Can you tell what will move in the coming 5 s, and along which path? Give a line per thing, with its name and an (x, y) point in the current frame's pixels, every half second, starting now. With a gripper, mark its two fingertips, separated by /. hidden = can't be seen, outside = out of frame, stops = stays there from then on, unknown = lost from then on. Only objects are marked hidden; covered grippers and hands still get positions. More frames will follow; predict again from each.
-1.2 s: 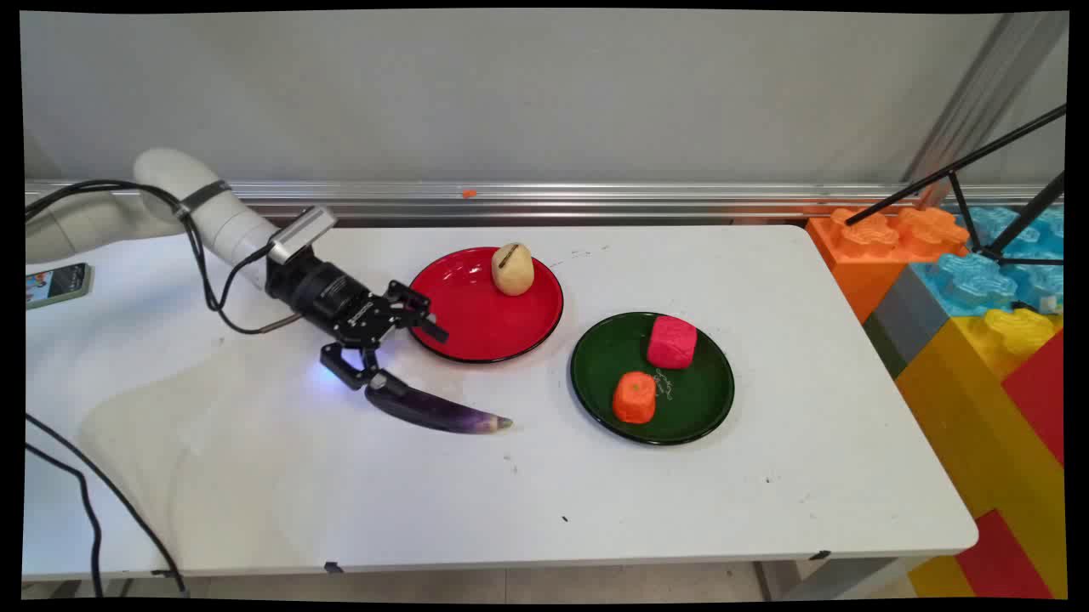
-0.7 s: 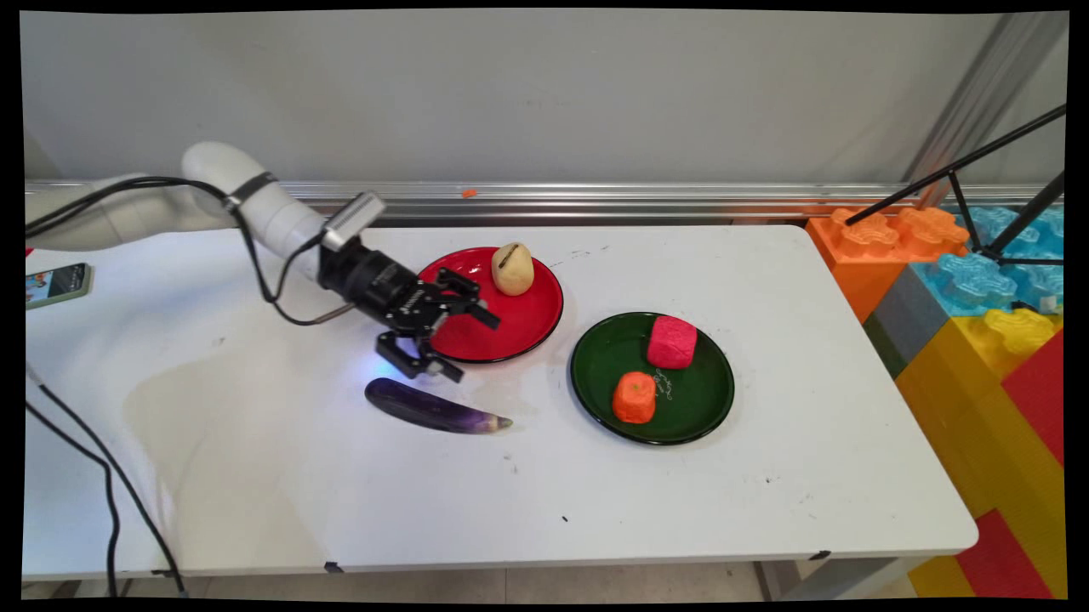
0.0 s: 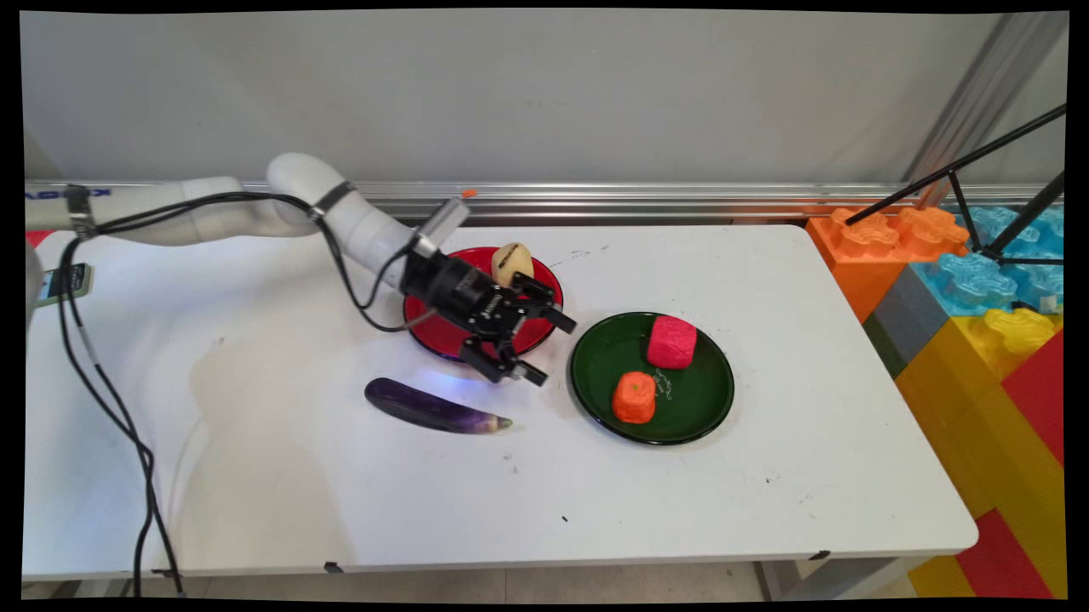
orange toy fruit: (635, 398) (635, 398) (635, 398) (635, 398) (637, 399) (637, 394) (620, 380) (566, 384) (500, 398) (437, 425) (405, 449)
robot gripper: (543, 381)/(573, 328) (594, 385)/(621, 334) (616, 393)/(641, 341) (624, 410)/(648, 361) (632, 411)/(651, 371) (635, 406)/(650, 369) (616, 391)/(633, 354) (558, 395)/(581, 359) (487, 410)/(517, 373) (419, 437)/(459, 402) (386, 461)/(425, 425)

